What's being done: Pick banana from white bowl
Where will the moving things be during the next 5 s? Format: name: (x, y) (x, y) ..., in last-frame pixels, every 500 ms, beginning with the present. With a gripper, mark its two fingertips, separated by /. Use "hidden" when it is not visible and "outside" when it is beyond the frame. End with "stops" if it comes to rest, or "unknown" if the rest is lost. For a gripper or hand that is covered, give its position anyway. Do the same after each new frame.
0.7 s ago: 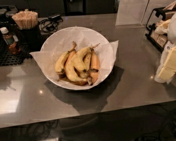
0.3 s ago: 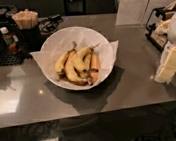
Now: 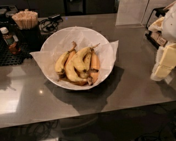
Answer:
robot gripper: (149, 29)/(155, 79) (119, 23)/(137, 71) (94, 21)/(122, 64) (76, 23)/(110, 59) (71, 28)/(105, 60) (71, 35)/(103, 62) (70, 42)/(102, 67) (70, 49)/(97, 69) (71, 53)/(93, 69) (73, 55)/(89, 67) (78, 53)/(90, 64)

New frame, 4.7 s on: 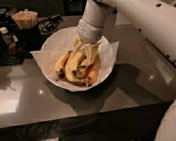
yellow banana: (80, 56) (82, 57) (83, 57) (84, 58) (81, 59) (81, 58) (82, 54) (96, 40) (110, 27) (120, 12) (119, 2)
robot gripper: (75, 55)/(88, 66) (79, 52)/(90, 63) (84, 49)/(93, 61) (86, 46)/(93, 60) (84, 46)/(90, 61) (84, 45)/(90, 60) (85, 42)/(90, 57) (98, 29)/(103, 44) (112, 16)/(115, 31) (122, 3)/(124, 17) (122, 0)/(124, 6)

